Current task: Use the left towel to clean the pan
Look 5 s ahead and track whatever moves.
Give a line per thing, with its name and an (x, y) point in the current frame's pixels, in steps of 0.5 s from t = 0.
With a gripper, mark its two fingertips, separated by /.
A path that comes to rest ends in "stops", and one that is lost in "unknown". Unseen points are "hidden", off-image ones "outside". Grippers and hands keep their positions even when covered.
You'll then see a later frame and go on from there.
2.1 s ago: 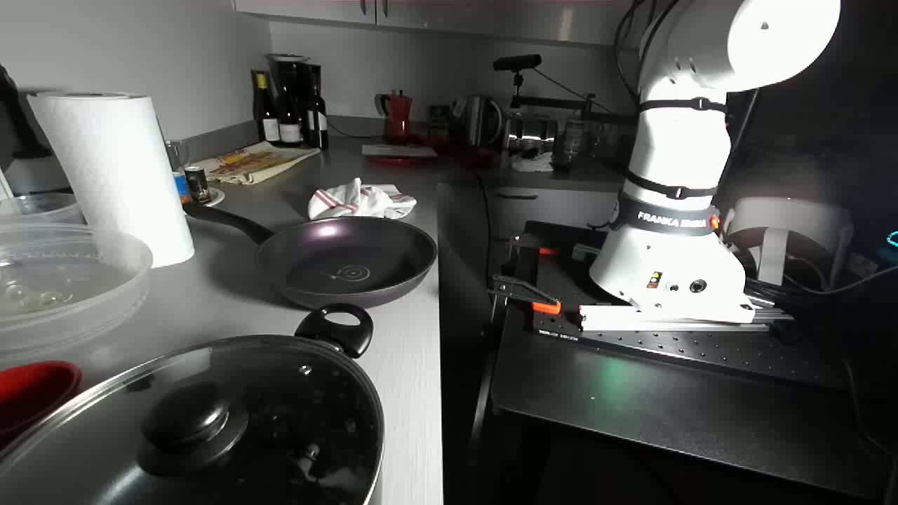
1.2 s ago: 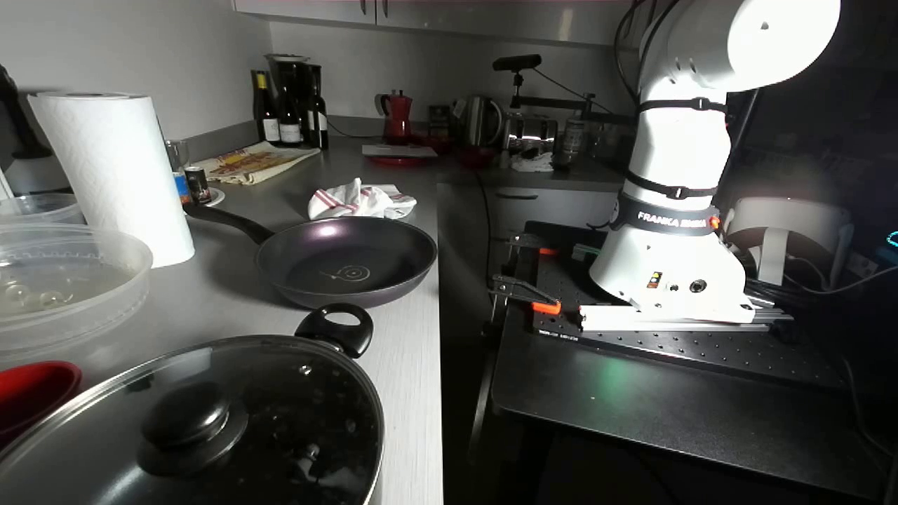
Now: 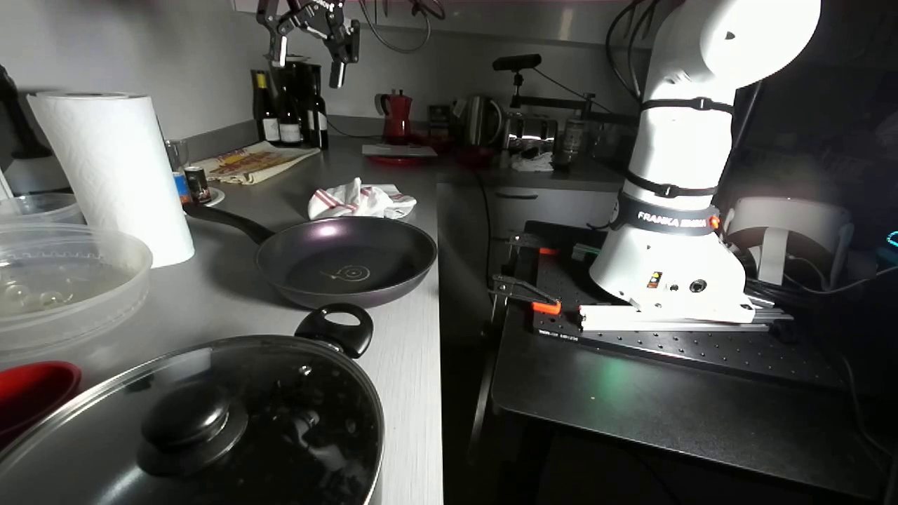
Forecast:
white towel with red stripes: (348, 202) (348, 202) (348, 202) (348, 202) (348, 202) (348, 202) (348, 202) (347, 203) (345, 204) (336, 203) (323, 199)
gripper: (333, 87)/(281, 69) (346, 124)/(298, 114) (357, 147)/(313, 142) (371, 169)/(331, 167) (378, 188)/(341, 190) (384, 190)/(350, 195) (377, 199)/(343, 205) (376, 210)/(342, 216) (371, 215)/(347, 219) (355, 214)/(348, 215) (337, 201)/(330, 202)

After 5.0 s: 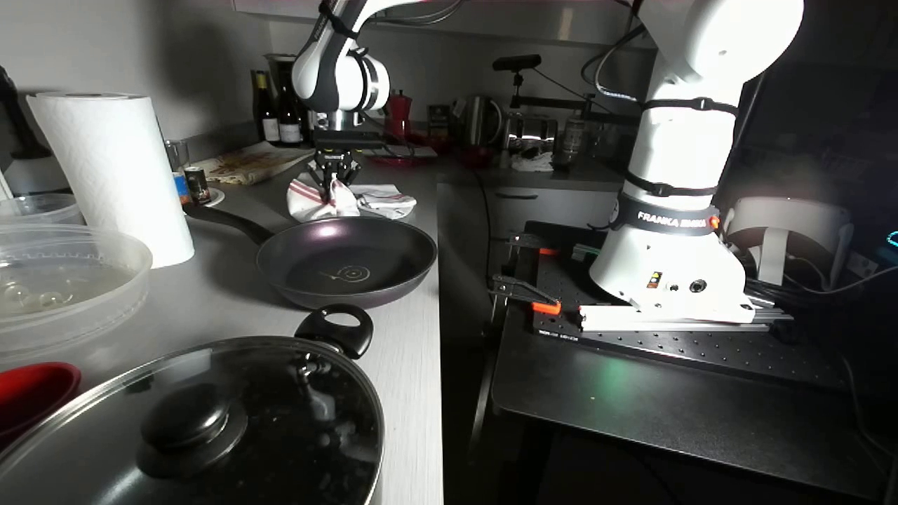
white towel with red stripes: (323, 199) (317, 174) (313, 169) (317, 196) (332, 226) (341, 239) (344, 254) (342, 267) (339, 272) (342, 269) (356, 259)
gripper: (337, 201)/(330, 202) (333, 173)/(326, 173) (329, 164)/(322, 164) (331, 193)/(324, 194) (353, 226)/(346, 228) (360, 237)/(354, 239) (359, 247)/(353, 250) (359, 275)/(353, 278) (354, 279)/(348, 283) (357, 277)/(351, 280) (372, 262)/(366, 264)

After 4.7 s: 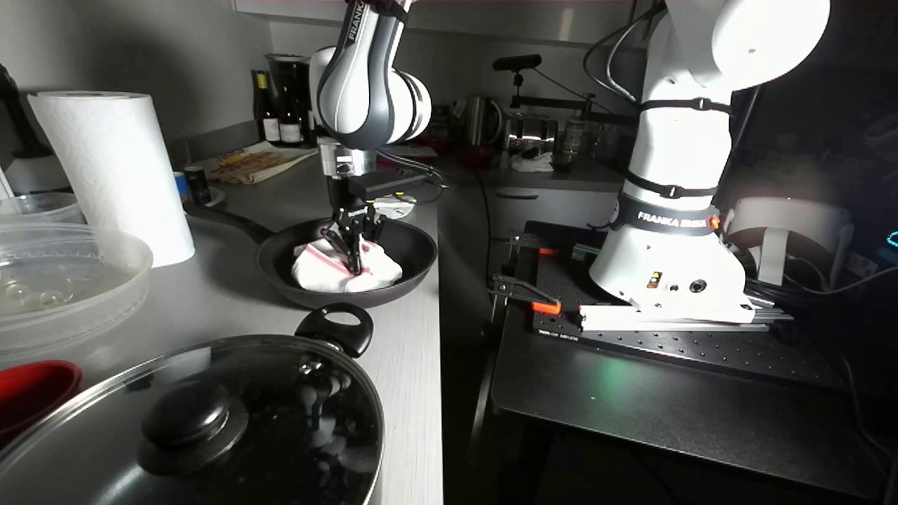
white towel with red stripes: (347, 267) (365, 252) (371, 249) (344, 270) (317, 294) (304, 306) (307, 301) (321, 283) (336, 264) (306, 291) (278, 314)
dark purple frying pan: (338, 260) (338, 260) (338, 260) (310, 274) (286, 286) (279, 290) (280, 288) (289, 283) (298, 278) (271, 287) (266, 290)
gripper: (363, 270)/(357, 273) (380, 256)/(374, 258) (386, 252)/(380, 254) (368, 267)/(362, 270) (341, 295)/(335, 300) (331, 308)/(328, 314) (332, 302)/(329, 308) (348, 274)/(343, 277) (355, 262)/(349, 265) (330, 288)/(326, 293) (306, 323)/(304, 330)

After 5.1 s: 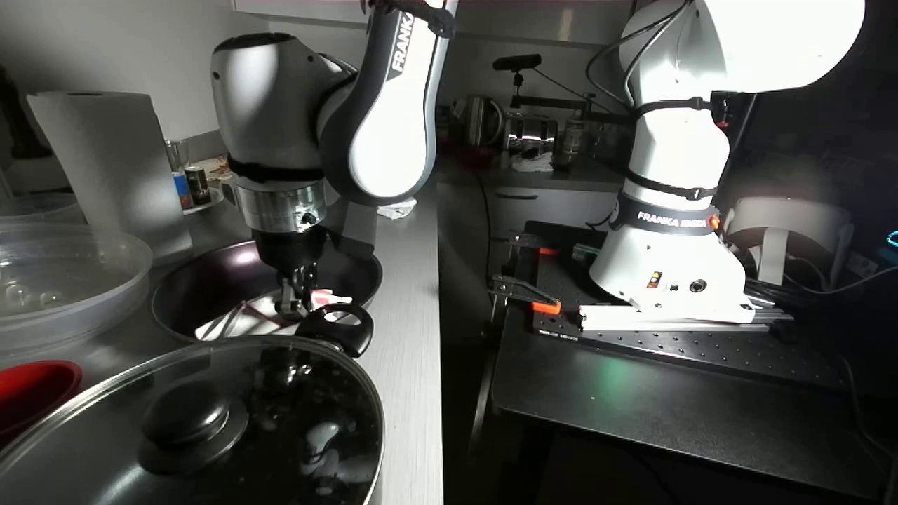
white towel with red stripes: (271, 320) (277, 305) (290, 278) (293, 271) (265, 293) (245, 313) (260, 312) (303, 292) (317, 280) (316, 273) (319, 247)
gripper: (305, 324)/(303, 332) (303, 304)/(300, 311) (310, 276)/(305, 281) (312, 269)/(307, 273) (288, 289)/(282, 295) (269, 316)/(264, 322) (286, 315)/(283, 321) (330, 295)/(326, 300) (339, 282)/(335, 286) (335, 276)/(330, 280) (334, 243)/(328, 245)

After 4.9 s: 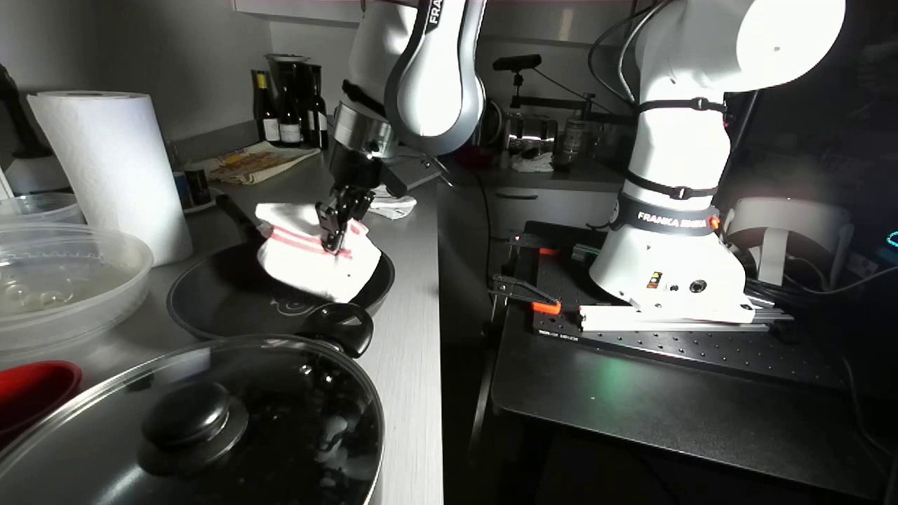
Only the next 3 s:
white towel with red stripes: (317, 252) (332, 212) (353, 196) (361, 207) (361, 231) stops
gripper: (334, 249)/(328, 252) (347, 210)/(341, 212) (370, 195)/(364, 195) (376, 208)/(370, 208) (376, 237)/(370, 238) (374, 236)/(361, 237) (380, 234)/(348, 236)

